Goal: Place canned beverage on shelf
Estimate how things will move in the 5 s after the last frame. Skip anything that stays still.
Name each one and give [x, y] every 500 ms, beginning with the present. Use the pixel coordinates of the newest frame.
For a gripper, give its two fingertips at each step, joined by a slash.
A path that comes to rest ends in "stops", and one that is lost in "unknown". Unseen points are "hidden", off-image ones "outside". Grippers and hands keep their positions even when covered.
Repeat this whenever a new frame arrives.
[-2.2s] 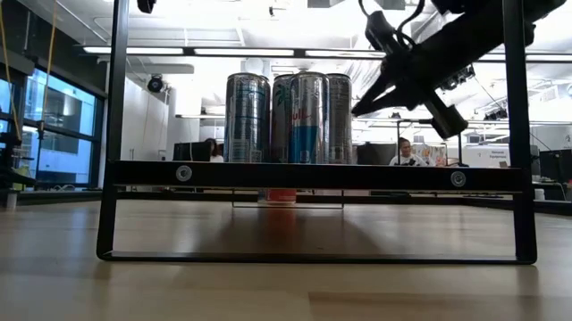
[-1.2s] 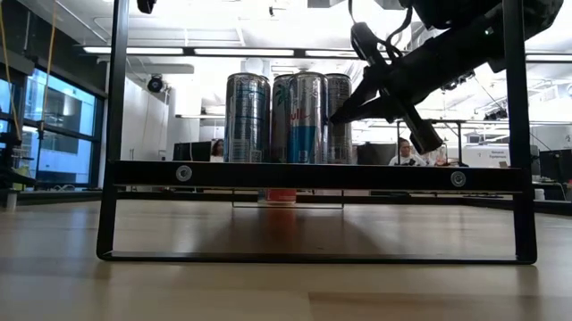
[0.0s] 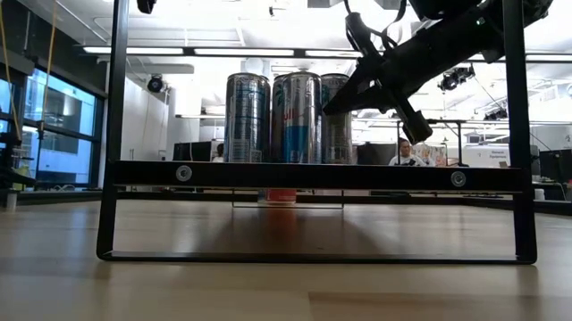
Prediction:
silver and blue Red Bull can: [302, 123] [301, 123] [300, 123] [291, 123] [283, 123] stops
robot's right gripper: [324, 113]/[324, 113] [326, 114]/[326, 114] [323, 113]/[323, 113] [318, 108]/[318, 108] [307, 109]/[307, 109] [330, 53]/[330, 53] outside outside outside stops

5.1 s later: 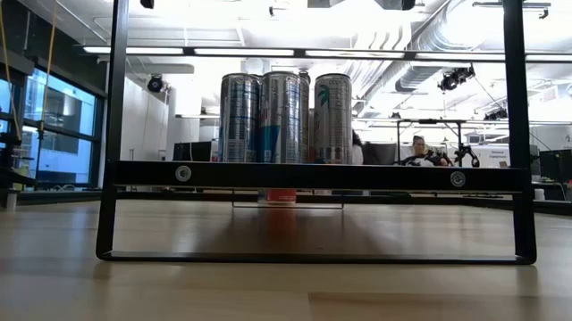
robot's left gripper: outside [217, 12]/outside [241, 74]/[260, 61] [259, 117]/[280, 109] [262, 137]/[283, 131] [263, 150]/[284, 145] [260, 150]/[280, 147] [261, 149]/[274, 148] [262, 148]/[272, 148] [261, 118]/[271, 116] [248, 39]/[257, 32]

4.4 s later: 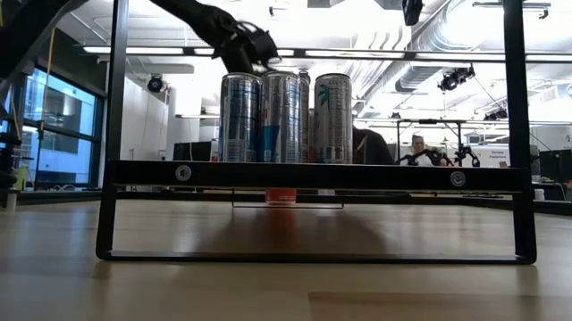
silver and blue Red Bull can: hidden hidden hidden hidden [259, 55] [268, 62] [282, 73] [296, 83] stops
robot's left gripper: [262, 129]/[272, 128] [251, 59]/[260, 54] outside outside outside [290, 29]/[264, 9] [315, 22]/outside outside outside outside outside

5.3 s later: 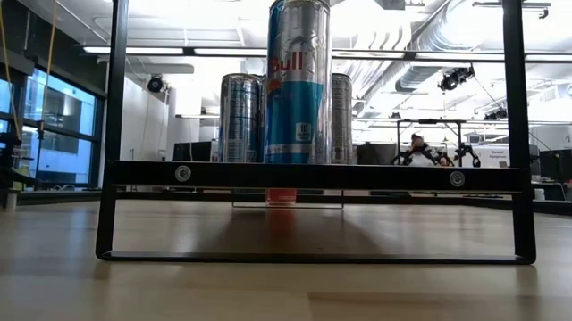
silver and blue Red Bull can: [299, 86] [299, 86] [299, 86] [299, 86] [299, 86] [297, 86] [305, 83] [330, 75] [355, 62] [361, 64] [361, 78]
robot's left gripper: outside outside outside outside outside outside outside outside [171, 5]/[171, 5] [182, 18]/[182, 18] [182, 32]/[182, 32]
robot's right gripper: outside outside/[259, 0] outside/[261, 16] outside/[261, 31] [331, 33]/[269, 61] [310, 32]/[265, 53] [305, 34]/[269, 52] [344, 33]/[313, 56] [346, 27]/[331, 44] [352, 27]/[348, 45] [345, 43]/[354, 61]

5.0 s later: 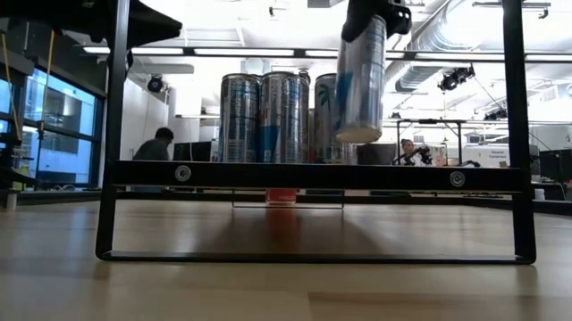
silver and blue Red Bull can: [361, 78] [351, 101] [344, 113] [340, 117] stops
robot's right gripper: [345, 43]/[354, 61] [338, 68]/[352, 81] [327, 81]/[343, 93] [322, 86]/[339, 97] [321, 85]/[337, 96] [319, 84]/[335, 96] [318, 67]/[339, 86] [359, 30]/[362, 50] outside/[383, 23] [381, 89]/[382, 91] [360, 109]/[360, 109]

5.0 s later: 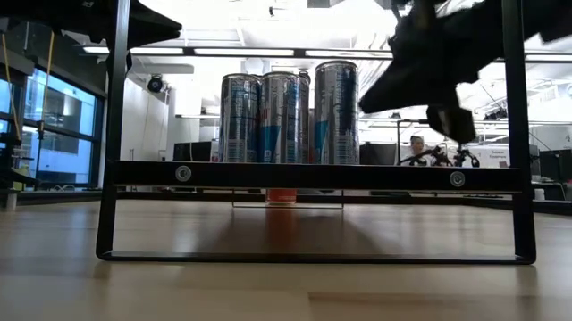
silver and blue Red Bull can: [337, 118] [334, 120] [330, 122] [329, 123] [327, 123] [324, 124] [319, 124] stops
robot's left gripper: [181, 33]/[181, 33] [181, 33]/[181, 33] [182, 35]/[182, 35] [182, 38]/[182, 38] [179, 50]/[179, 50] [165, 87]/[165, 87] [163, 95]/[163, 95] [162, 100]/[162, 100] [188, 72]/[188, 72] [294, 41]/[294, 41] [291, 105]/[291, 105]
robot's right gripper: [360, 109]/[360, 109] [347, 114]/[347, 114] [338, 121]/[338, 121] [331, 118]/[331, 118] [349, 122]/[349, 122] [343, 120]/[343, 120] [339, 118]/[339, 118] [338, 116]/[338, 116] [372, 108]/[372, 108] [395, 98]/[395, 98] [397, 100]/[397, 100]

